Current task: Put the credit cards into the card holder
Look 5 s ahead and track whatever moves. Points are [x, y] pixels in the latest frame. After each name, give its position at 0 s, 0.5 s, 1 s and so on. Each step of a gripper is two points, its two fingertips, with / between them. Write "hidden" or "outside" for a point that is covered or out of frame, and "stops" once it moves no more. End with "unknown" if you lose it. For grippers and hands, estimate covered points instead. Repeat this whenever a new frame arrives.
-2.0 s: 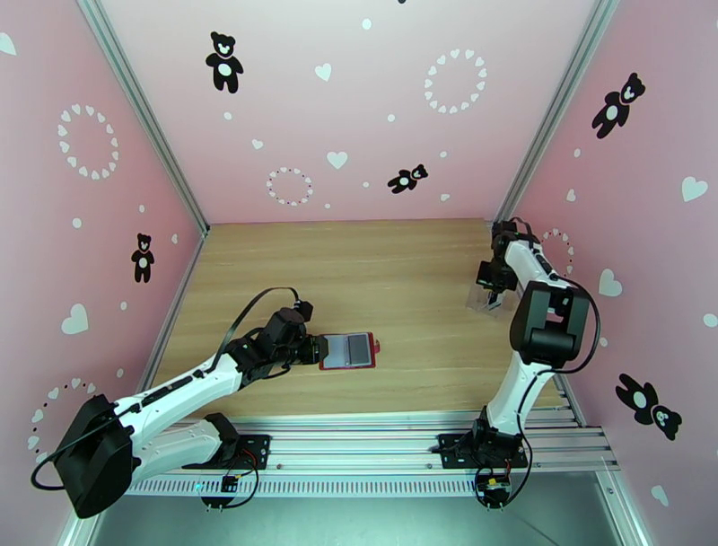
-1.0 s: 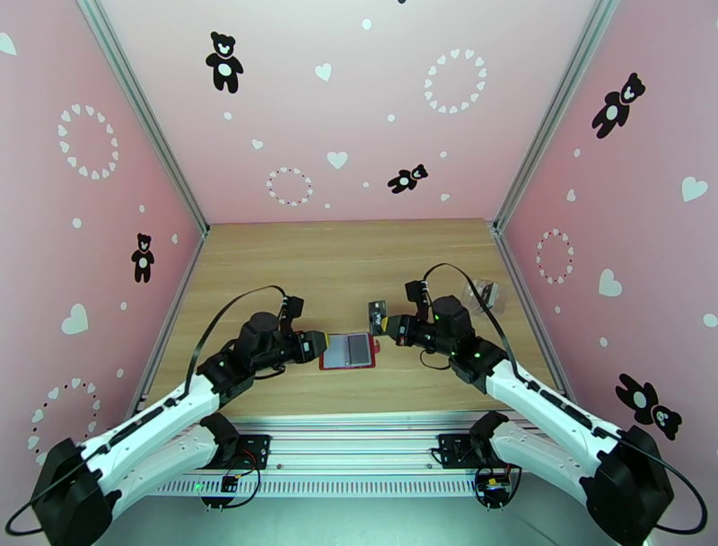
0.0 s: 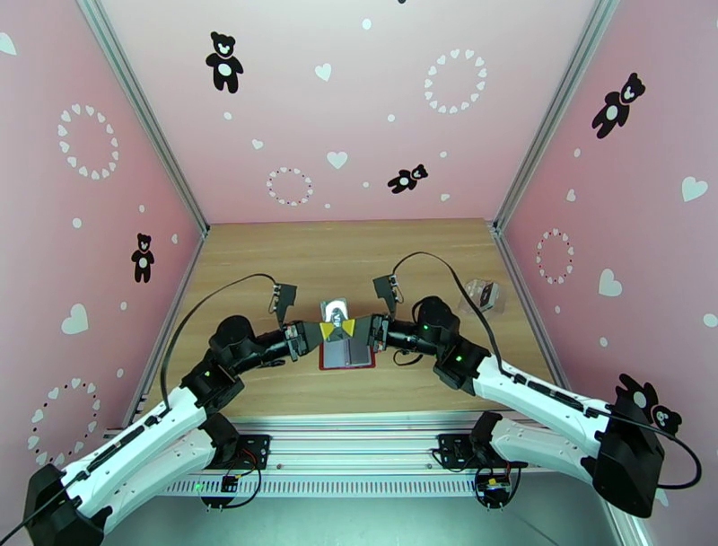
black credit card: [335, 319] [333, 329] [333, 331] [348, 352] [353, 349] [350, 351] stops
left gripper: [335, 326]/[333, 333] [333, 336]/[332, 340] [333, 339]/[330, 346] [326, 345]/[325, 352] stops
right gripper: [340, 324]/[341, 328] [339, 329]/[341, 336] [338, 330]/[340, 335] [351, 345]/[353, 348] [357, 343]/[359, 346] [353, 343]/[356, 346] stops

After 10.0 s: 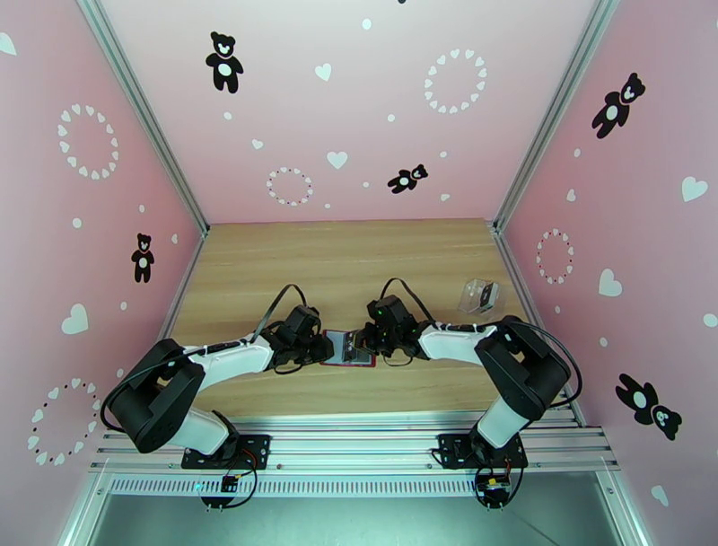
black credit card: [351, 346] [351, 347] [351, 347] [347, 347] [342, 347] [338, 347] stops
right gripper: [355, 339]/[357, 343] [356, 339]/[363, 344] [355, 339]/[361, 343] [349, 339]/[355, 343] [346, 339]/[351, 342] [343, 339]/[348, 342] [340, 338]/[346, 342] [340, 340]/[346, 343] stops

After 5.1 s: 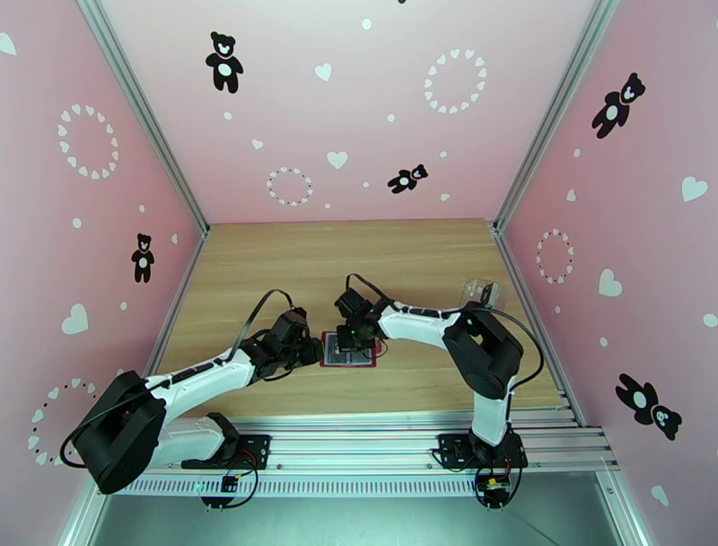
left gripper: [323, 349]/[323, 354] [323, 349]/[323, 354] [325, 349]/[325, 354] [329, 349]/[329, 354] [331, 349]/[331, 353] [333, 348]/[333, 353] [338, 346]/[338, 351] [355, 342]/[355, 346] [365, 339]/[365, 344] [347, 343]/[347, 347] [340, 346]/[340, 350]
right gripper: [340, 346]/[346, 348] [342, 347]/[348, 349] [340, 347]/[346, 349] [340, 347]/[346, 349] [340, 347]/[346, 349] [340, 347]/[346, 349] [342, 345]/[348, 348] [367, 338]/[372, 341] [418, 317]/[425, 320] [452, 296]/[461, 300] [467, 295]/[479, 299]

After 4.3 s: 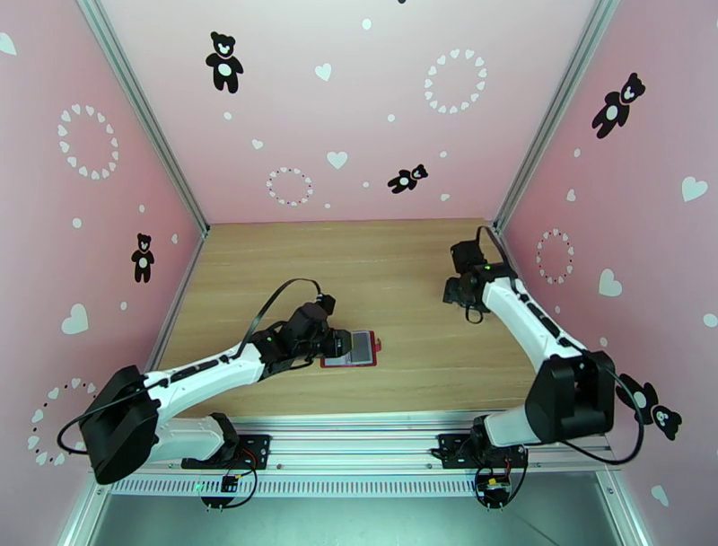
black credit card: hidden hidden [486, 295] [487, 296] [494, 297] [498, 300] [498, 300] [462, 293] [420, 298] stops
clear plastic card stand: hidden hidden [482, 299] [482, 300] [489, 301] [495, 303] [495, 303] [459, 297] [416, 301] stops
left gripper: [350, 342]/[350, 346] [343, 345]/[343, 349] [336, 348]/[336, 352] stops
right gripper: [445, 297]/[453, 300] [461, 296]/[472, 299] [477, 295]/[490, 298] [483, 295]/[495, 298] [492, 294]/[503, 298] [494, 295]/[503, 299] [487, 298]/[500, 302] [453, 294]/[467, 298] [409, 294]/[424, 295] stops

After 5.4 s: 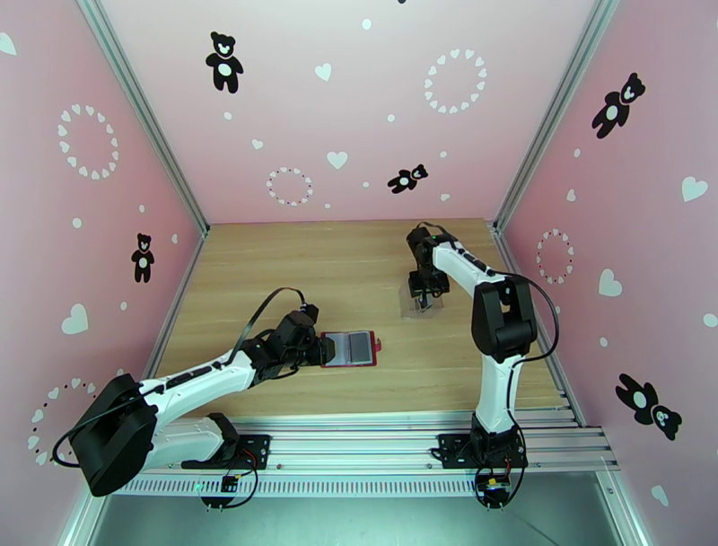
black credit card: [423, 298] [423, 298] [424, 298] [430, 298] [434, 297] [429, 294] [422, 290] [368, 324] [350, 340] stops
right gripper: [416, 294]/[427, 294] [416, 294]/[430, 294] [418, 293]/[432, 293] [424, 293]/[434, 293] [432, 291]/[437, 291] [429, 287]/[433, 288] [423, 283]/[426, 285] [372, 317]/[375, 320] [355, 332]/[357, 335] stops

